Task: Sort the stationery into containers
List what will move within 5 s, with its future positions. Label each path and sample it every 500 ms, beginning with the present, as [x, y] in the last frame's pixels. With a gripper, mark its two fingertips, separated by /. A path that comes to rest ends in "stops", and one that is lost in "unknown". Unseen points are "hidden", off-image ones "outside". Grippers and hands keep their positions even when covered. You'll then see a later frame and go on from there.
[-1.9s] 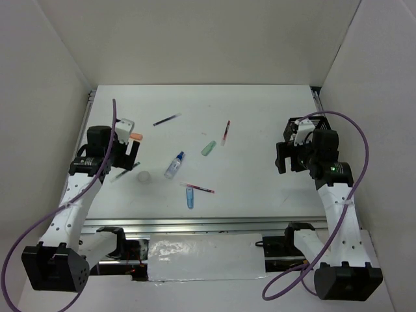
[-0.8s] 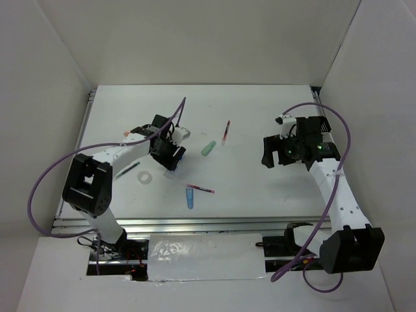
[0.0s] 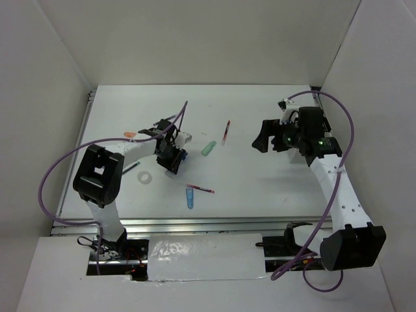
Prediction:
clear spray bottle with blue cap: [176, 164] [188, 134] [189, 138] [191, 138] [192, 139] [241, 118] hidden hidden hidden hidden hidden
robot's left gripper: [171, 169]/[177, 172] [184, 141]/[189, 146] [187, 147]/[191, 151] [190, 146]/[194, 149] [191, 146]/[196, 150] [180, 146]/[194, 154] [173, 141]/[189, 150] [170, 137]/[187, 146] [167, 140]/[184, 147] [162, 144]/[179, 151] [151, 149]/[168, 153]
robot's right gripper: [253, 144]/[270, 141] [215, 125]/[228, 122] [192, 126]/[202, 123] [190, 125]/[195, 124] [191, 125]/[193, 124] [239, 106]/[242, 106] [316, 96]/[320, 97] [328, 105]/[332, 107] [332, 102]/[336, 104] [331, 100]/[336, 103] [324, 99]/[332, 103]

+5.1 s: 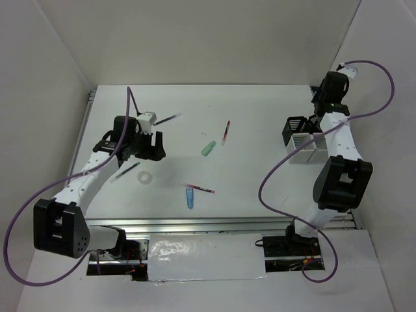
clear tape roll: [144, 177] [144, 177] [143, 176] [150, 176] [173, 144] [180, 140] [181, 140] [189, 138] [273, 109] hidden hidden
robot's left gripper: [149, 150]/[165, 154] [139, 168]/[149, 169] [135, 173]/[142, 173] [144, 173]/[145, 173] [167, 137]/[168, 137] [177, 138]/[178, 138] [177, 137]/[178, 138] [170, 136]/[182, 138] [159, 125]/[178, 130] [159, 133]/[178, 137] [159, 135]/[178, 139]
robot's right gripper: [321, 97]/[328, 101] [280, 95]/[287, 95] [260, 109]/[266, 108] [243, 122]/[253, 120] [206, 128]/[217, 126] [182, 136]/[193, 134] [182, 141]/[189, 140] [187, 141]/[189, 140] [277, 112]/[280, 112] [300, 125]/[304, 125] [324, 130]/[328, 129]

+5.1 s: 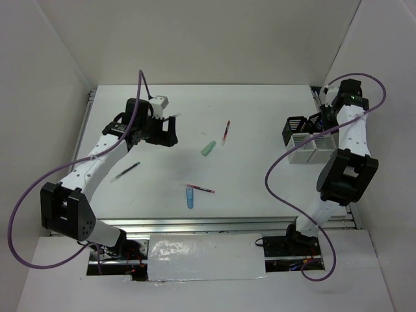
green highlighter: [209, 148] [209, 148] [209, 148] [209, 148] [209, 148] [205, 149] [208, 146] [213, 147] [215, 151] [236, 146] [300, 129]
robot's left gripper: [159, 136]/[177, 141] [159, 144]/[177, 148] [164, 149]/[176, 153] [182, 155]/[193, 164] [204, 140]/[215, 148] [205, 147]/[209, 150] [206, 149]/[210, 152] [212, 145]/[216, 148] [215, 149]/[219, 152] [208, 145]/[221, 154] [196, 141]/[211, 150]
robot's right gripper: [325, 133]/[330, 133] [323, 143]/[331, 143] [311, 140]/[319, 140] [276, 136]/[283, 135] [272, 136]/[279, 136] [267, 133]/[273, 135] [236, 138]/[242, 139] [220, 143]/[227, 146] [215, 147]/[219, 149] [230, 141]/[231, 142] [301, 125]/[303, 126]

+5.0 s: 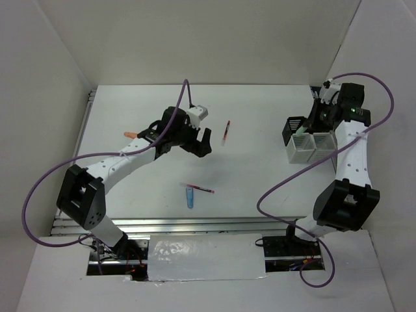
green highlighter: [304, 128] [307, 140] hidden hidden hidden hidden hidden hidden hidden hidden hidden
blue highlighter: [190, 198] [190, 198] [190, 198] hidden hidden hidden hidden [204, 152] [207, 152] [207, 152] [230, 142]
robot's left gripper: [195, 140]/[211, 150] [180, 144]/[195, 153] [182, 173]/[179, 191] [192, 191]/[182, 203] [196, 195]/[186, 202] [191, 194]/[186, 198] [192, 177]/[189, 183] [203, 146]/[205, 152] [206, 149]/[209, 155] [205, 149]/[208, 155] [193, 138]/[205, 154]
robot's right gripper: [304, 125]/[306, 126] [310, 135]/[312, 136] [304, 137]/[309, 138] [297, 137]/[302, 138] [296, 138]/[301, 139] [294, 138]/[298, 139] [282, 133]/[286, 133] [242, 131]/[246, 132] [216, 141]/[220, 142] [208, 149]/[210, 150] [233, 139]/[234, 140]

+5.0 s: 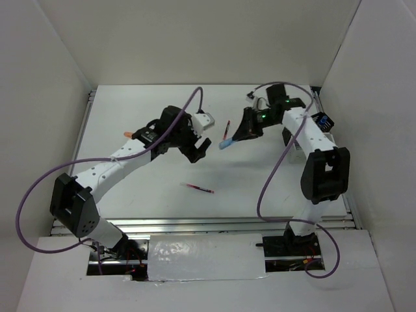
blue highlighter: [229, 142] [302, 126] [311, 138] [308, 141] [305, 144] [304, 144] [304, 144] [304, 144] [304, 144] [304, 144] hidden
orange highlighter: [133, 136] hidden hidden hidden [133, 136] [135, 135] [137, 133] [137, 133] [145, 138] [191, 133] [209, 143]
robot's left gripper: [193, 138]/[205, 154] [162, 137]/[179, 149] [143, 136]/[161, 142] [121, 142]/[140, 141] [118, 140]/[133, 134] [127, 140]/[140, 133] [132, 133]/[144, 127] [133, 135]/[140, 134] [145, 140]/[150, 139] [189, 133]/[194, 136] [207, 143]/[211, 148]
robot's right gripper: [233, 139]/[234, 140] [305, 124]/[307, 124] [312, 135]/[314, 135] [301, 134]/[315, 132] [290, 129]/[304, 128] [289, 129]/[302, 128] [289, 131]/[302, 130] [286, 131]/[299, 130] [265, 130]/[283, 131] [233, 126]/[243, 130] [220, 132]/[228, 135]

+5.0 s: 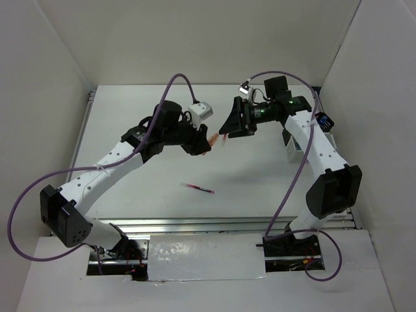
orange highlighter: [210, 144] [212, 146] [235, 139] [289, 128] [310, 132] [307, 139] [306, 143] [306, 143] [306, 144] hidden hidden
red pen with clear cap: [198, 188] [198, 188] [198, 188] [198, 188] [198, 188] [198, 188] [198, 188] [198, 187] hidden [204, 188] [206, 192]
robot's left gripper: [207, 144]/[212, 148] [208, 145]/[213, 149] [194, 135]/[210, 150] [183, 141]/[198, 154] [183, 149]/[196, 162] [182, 160]/[191, 173] [192, 174]/[196, 186] [201, 183]/[202, 192] [203, 193]/[203, 193] [208, 193]/[208, 193] [210, 197]/[210, 197]
robot's right gripper: [219, 132]/[227, 136] [209, 145]/[210, 146] [228, 137]/[229, 137] [308, 126]/[310, 126] [309, 132]/[312, 132] [302, 135]/[312, 135] [296, 133]/[307, 134] [294, 128]/[305, 128] [290, 124]/[300, 125] [231, 148]/[240, 144] [208, 163]/[216, 157]

